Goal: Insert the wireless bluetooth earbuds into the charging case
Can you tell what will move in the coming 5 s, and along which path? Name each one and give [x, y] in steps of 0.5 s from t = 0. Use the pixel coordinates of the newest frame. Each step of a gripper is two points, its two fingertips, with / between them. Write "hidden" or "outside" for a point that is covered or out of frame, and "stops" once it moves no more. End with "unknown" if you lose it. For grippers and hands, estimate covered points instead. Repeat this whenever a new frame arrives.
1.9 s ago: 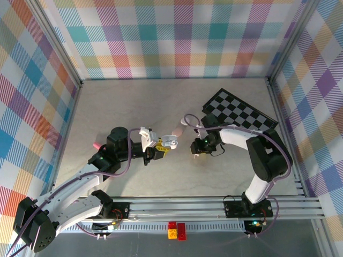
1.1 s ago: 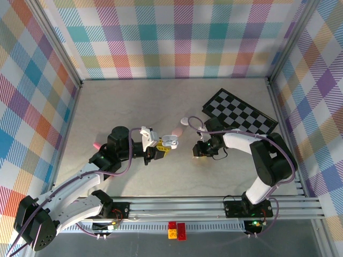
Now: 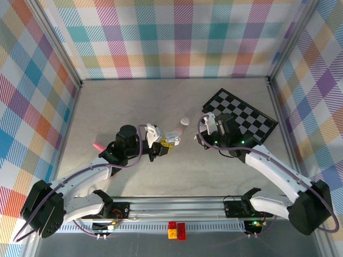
white earbud: [196, 138] [181, 128] hidden hidden hidden hidden [172, 134] [172, 136] [171, 137] [170, 138] hidden
robot's right gripper: [197, 136]/[200, 135] [183, 127]/[185, 125] [173, 132]/[175, 128] [171, 133]/[173, 130] [170, 135]/[172, 131] [171, 139]/[173, 134] [174, 137]/[181, 126] [173, 121]/[185, 114] [172, 125]/[184, 121] [175, 132]/[185, 125] [183, 147]/[188, 131]

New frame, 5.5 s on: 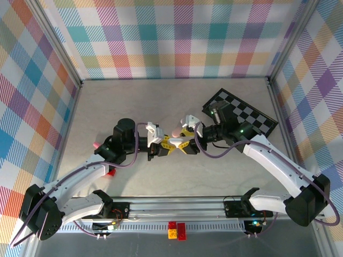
white charging case: [176, 141] [177, 139] [193, 137] [218, 139] [225, 144] [226, 146] [226, 146] [226, 146] hidden hidden hidden
robot's left gripper: [174, 144]/[174, 147] [174, 142]/[175, 146] [171, 129]/[177, 148] [174, 131]/[180, 150] [173, 131]/[180, 149] [169, 126]/[182, 138] [161, 123]/[177, 130] [139, 133]/[157, 135] [135, 134]/[153, 136] stops
robot's right gripper: [179, 147]/[180, 136] [178, 143]/[178, 138] [197, 131]/[199, 130] [222, 141]/[224, 143] [225, 142]/[233, 149] [223, 131]/[235, 136] [197, 130]/[210, 129] [184, 123]/[196, 116] [180, 126]/[188, 116] [181, 127]/[188, 118] [182, 127]/[188, 119]

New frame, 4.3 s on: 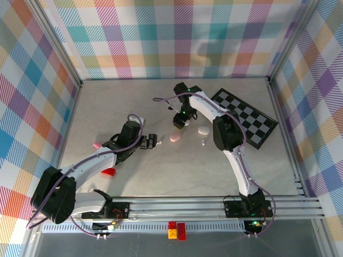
robot's left gripper: [135, 135]/[153, 137] [136, 135]/[154, 137] [138, 135]/[155, 137] [141, 133]/[158, 136] [156, 128]/[172, 133] [173, 127]/[187, 135] [182, 117]/[193, 123] [185, 113]/[194, 118] [184, 113]/[193, 117] [188, 111]/[193, 113] [189, 115]/[192, 117]
robot's right gripper: [180, 126]/[187, 117] [183, 127]/[188, 120] [182, 127]/[188, 120] [180, 125]/[185, 120] [182, 113]/[189, 112] [184, 115]/[189, 118] [184, 112]/[189, 116] [184, 113]/[188, 116] [187, 111]/[190, 114] [186, 112]/[189, 116] [189, 112]/[195, 116]

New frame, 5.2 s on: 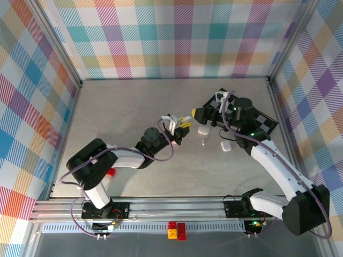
round lavender charging case: [186, 120] [191, 134] [190, 137] [189, 137] [189, 145] [188, 157] [188, 173] [192, 188] [192, 189] hidden hidden
robot's left gripper: [187, 120]/[190, 122] [193, 135]/[193, 138] [193, 139]/[193, 142] [192, 140]/[192, 143] [192, 137]/[191, 143] [191, 134]/[191, 140] [191, 134]/[191, 134] [176, 122]/[183, 134] [159, 117]/[169, 127] [153, 114]/[164, 123] [152, 114]/[163, 123]
robot's right gripper: [193, 111]/[202, 111] [197, 129]/[202, 121] [193, 140]/[195, 134] [193, 139]/[193, 137] [193, 136]/[194, 135] [196, 134]/[196, 133] [195, 133]/[196, 130] [195, 140]/[205, 139] [188, 181]/[202, 176] [184, 192]/[196, 183] [190, 193]/[199, 185]

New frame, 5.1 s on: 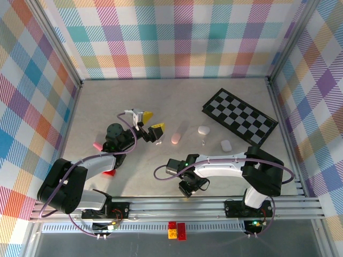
round lavender charging case: hidden hidden hidden hidden [193, 146] [193, 138] [191, 138] [191, 136] [192, 135] [190, 133] [188, 132]
robot's left gripper: [152, 114]/[163, 124] [151, 115]/[162, 125] [151, 116]/[162, 125] [152, 117]/[163, 128] [168, 128]/[173, 145] [180, 129]/[186, 148] [189, 129]/[193, 144] [192, 132]/[195, 143] [192, 131]/[195, 141] [189, 128]/[193, 137] [188, 128]/[192, 137]
robot's right gripper: [189, 193]/[198, 184] [188, 193]/[197, 184] [190, 193]/[197, 186] [189, 173]/[196, 169] [194, 149]/[198, 147] [192, 139]/[194, 140] [191, 139]/[192, 140] [191, 139]/[192, 140] [191, 137]/[192, 140] [192, 133]/[201, 132] [186, 134]/[196, 133]

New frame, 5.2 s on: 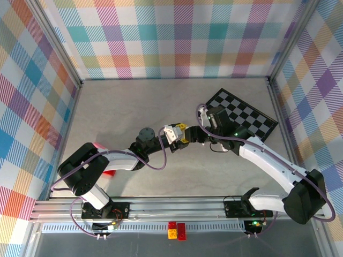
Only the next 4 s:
round lavender charging case: [188, 132] hidden [190, 133] [186, 138] [182, 142] [183, 140] stops
robot's left gripper: [188, 128]/[192, 137] [188, 129]/[192, 138] [183, 129]/[189, 144] [179, 139]/[182, 151] [183, 147]/[183, 151] [183, 145]/[184, 148] [185, 140]/[185, 142] [185, 139]/[185, 143] [185, 140]/[185, 147]
robot's right gripper: [186, 134]/[195, 132] [187, 133]/[190, 133] [189, 135]/[191, 134] [186, 143]/[187, 141] [183, 147]/[184, 144] [184, 145]/[185, 138] [185, 140]/[186, 135] stops

